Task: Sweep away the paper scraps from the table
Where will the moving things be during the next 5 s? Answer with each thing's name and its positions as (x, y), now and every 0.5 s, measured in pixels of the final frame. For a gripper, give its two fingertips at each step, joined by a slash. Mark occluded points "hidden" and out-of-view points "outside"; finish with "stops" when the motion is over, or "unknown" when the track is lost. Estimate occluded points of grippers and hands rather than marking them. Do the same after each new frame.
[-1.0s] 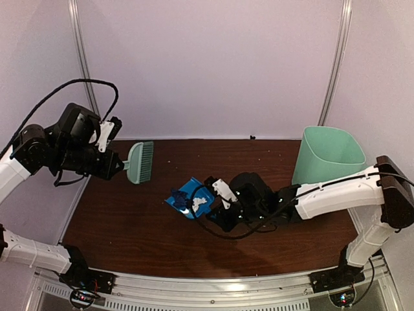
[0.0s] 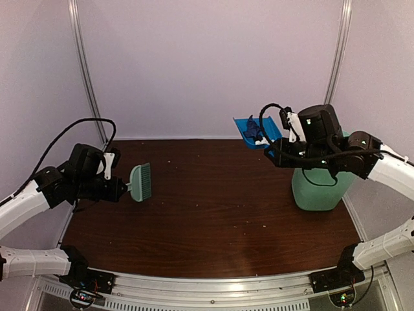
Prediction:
green hand brush: (138, 183) (138, 185) (140, 186) (140, 187) (140, 187) (140, 187) (140, 186) (139, 183) (141, 184) (144, 189) (146, 198)
blue dustpan: (259, 134) (290, 132) (308, 131) (317, 121) (326, 109) (335, 98) (342, 97) (345, 98) (315, 100) (261, 150) (245, 195)
dark blue paper scrap: (252, 128) (286, 126) (309, 126) (323, 120) hidden hidden hidden hidden hidden hidden hidden
white paper scrap: (262, 141) (295, 137) hidden hidden hidden hidden (335, 148) hidden hidden hidden hidden
black paper scrap: (258, 137) (290, 134) hidden hidden hidden hidden (340, 144) hidden hidden hidden hidden
robot's left gripper: (125, 188)/(125, 188) (126, 191)/(126, 191) (127, 192)/(127, 192) (127, 192)/(127, 192) (127, 192)/(127, 192) (127, 192)/(127, 192) (127, 191)/(127, 191) (127, 190)/(127, 190) (128, 190)/(128, 190) (132, 190)/(132, 190) (133, 208)/(133, 208)
robot's right gripper: (267, 151)/(271, 152) (299, 143)/(302, 145) (315, 142)/(318, 145) (325, 132)/(327, 135) (329, 117)/(329, 121) (338, 105)/(337, 110) (345, 103)/(343, 107) (349, 107)/(346, 111) (321, 106)/(321, 111) (253, 162)/(256, 165) (251, 211)/(255, 212)

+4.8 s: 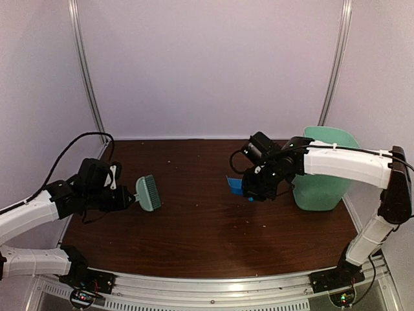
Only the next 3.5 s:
green hand brush: (146, 194) (147, 202) (147, 209) (149, 214) stops
blue dustpan: (243, 187) (249, 203) (253, 211) stops
robot's left gripper: (133, 198)/(133, 198) (135, 210)/(135, 210) (132, 218)/(137, 216) (125, 215)/(138, 210) (108, 167)/(127, 162) (93, 137)/(115, 136) (92, 150)/(114, 152) (94, 151)/(116, 155)
robot's right gripper: (246, 194)/(250, 196) (253, 220)/(256, 220) (251, 224)/(257, 224) (244, 208)/(258, 210) (236, 155)/(264, 162) (259, 115)/(285, 126) (273, 146)/(294, 156) (266, 147)/(288, 157)

